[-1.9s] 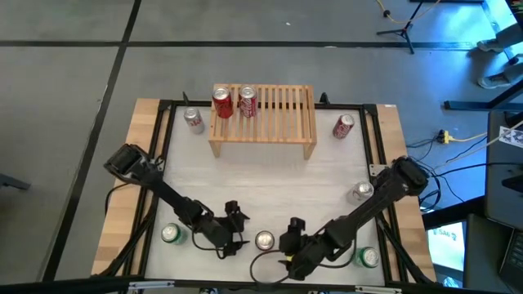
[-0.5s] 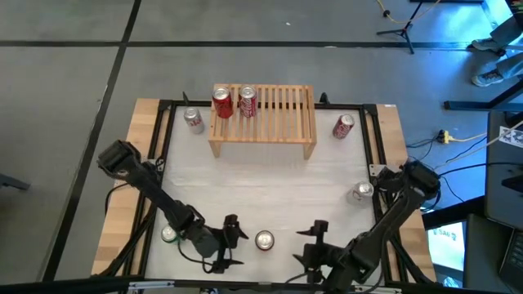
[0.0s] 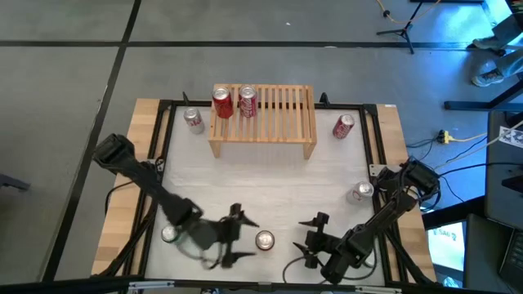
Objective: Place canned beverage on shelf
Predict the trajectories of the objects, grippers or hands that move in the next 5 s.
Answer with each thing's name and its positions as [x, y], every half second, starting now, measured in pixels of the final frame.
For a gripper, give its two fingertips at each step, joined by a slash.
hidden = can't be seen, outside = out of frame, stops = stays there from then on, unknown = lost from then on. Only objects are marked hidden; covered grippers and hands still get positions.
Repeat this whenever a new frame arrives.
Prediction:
red soda can: [265, 240] [265, 240] [256, 234] [248, 229] [236, 192] [223, 135] [222, 123] [221, 120] stops
robot's left gripper: [261, 225]/[259, 250] [271, 229]/[269, 253] [268, 230]/[266, 252] [262, 228]/[260, 246] [227, 177]/[227, 196] [222, 125]/[225, 141] [221, 112]/[224, 126] [222, 109]/[225, 126] [221, 107]/[224, 124] [220, 106]/[225, 124] [220, 101]/[226, 121]
robot's right gripper: [293, 241]/[298, 222] [293, 240]/[299, 222] [293, 241]/[299, 222] [292, 240]/[298, 221] [290, 240]/[295, 221] [288, 236]/[295, 218] [286, 225]/[292, 207] stops

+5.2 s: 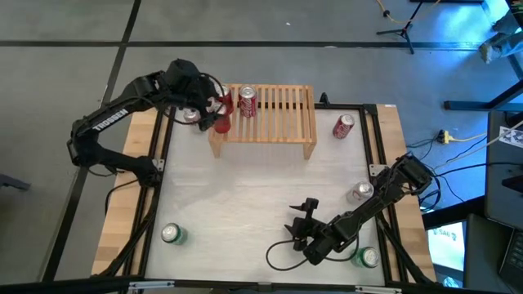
red soda can: [343, 126] [343, 126] [343, 126] [343, 126] [343, 126] [342, 126] [342, 125] [334, 125] [316, 126] [298, 127] [270, 158]
robot's left gripper: [219, 96]/[226, 116] [203, 93]/[208, 115] [212, 110]/[215, 131] [225, 116]/[228, 137] [225, 135]/[228, 155] [227, 141]/[228, 160] [228, 142]/[229, 161] [229, 148]/[229, 168] [229, 159]/[227, 178] [228, 161]/[228, 181] [225, 164]/[228, 184]
robot's right gripper: [284, 224]/[290, 206] [301, 199]/[310, 181] [319, 159]/[333, 146] [331, 127]/[348, 121] [339, 120]/[357, 116] [340, 125]/[356, 123] [336, 127]/[349, 125] [340, 120]/[353, 118] [335, 115]/[347, 109] [299, 134]/[306, 122] [271, 129]/[277, 117]

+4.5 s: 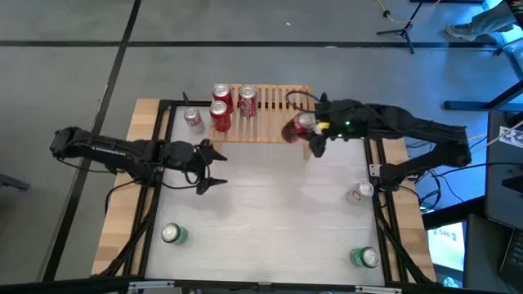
red soda can: [298, 127] [270, 158] [241, 189] [209, 200] [177, 212] stops
robot's left gripper: [228, 161]/[228, 181] [225, 164]/[228, 184] [224, 169]/[226, 190] [222, 175]/[223, 195] [215, 189]/[213, 208] [204, 190]/[198, 210] [200, 193]/[198, 213] [175, 189]/[178, 208] [173, 197]/[173, 218] [183, 200]/[181, 221] [187, 200]/[186, 221]
robot's right gripper: [299, 134]/[306, 122] [271, 129]/[277, 117] [263, 125]/[266, 120] [261, 154]/[264, 142] [256, 193]/[257, 173] [257, 212]/[255, 193] [260, 218]/[258, 199] stops

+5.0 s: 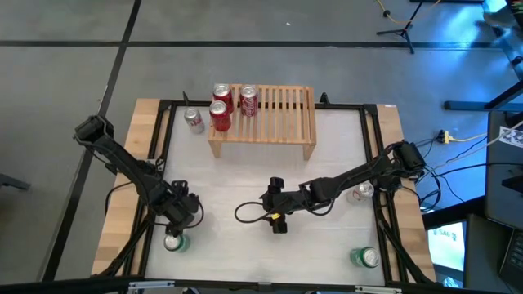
red soda can: [177, 212] [174, 210] [171, 208] [170, 203] [173, 200] [197, 193] [217, 196] [227, 198] [235, 200] stops
robot's left gripper: [187, 200]/[186, 221] [187, 198]/[187, 219] [184, 193]/[186, 213] [176, 188]/[179, 208] [178, 190]/[180, 204] [202, 182]/[205, 197] [228, 190]/[231, 206] [235, 191]/[237, 207] [241, 193]/[244, 208] stops

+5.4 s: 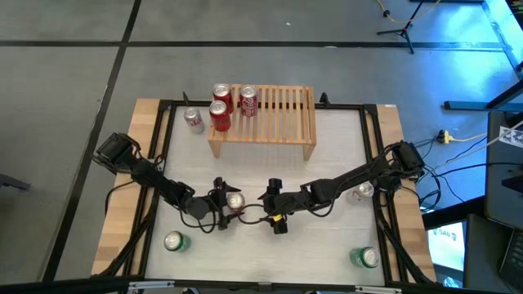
robot's left gripper: [242, 191]/[245, 212] [236, 195]/[236, 217] [230, 205]/[226, 227] [225, 211]/[222, 233] [229, 203]/[231, 223] [229, 196]/[234, 214] [228, 191]/[235, 210] [228, 190]/[235, 208] [225, 188]/[233, 206] [225, 198]/[230, 216] [229, 193]/[235, 212]
robot's right gripper: [259, 217]/[258, 199] [259, 217]/[258, 199] [261, 217]/[260, 199] [258, 204]/[260, 187] [244, 202]/[248, 184] [244, 201]/[248, 184] [244, 201]/[248, 184] [247, 199]/[252, 182] [253, 210]/[255, 192] [253, 198]/[258, 181] [247, 201]/[250, 183]

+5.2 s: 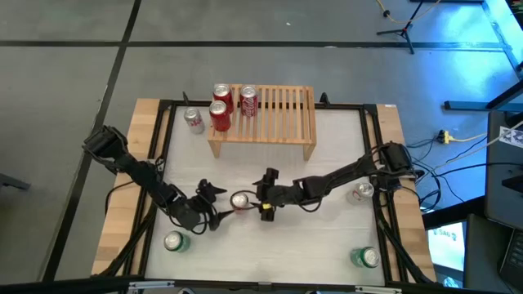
robot's right gripper: [250, 202]/[253, 184] [255, 201]/[258, 183] [248, 201]/[252, 183] [257, 199]/[261, 182] [240, 208]/[242, 188] [236, 204]/[238, 185] stops

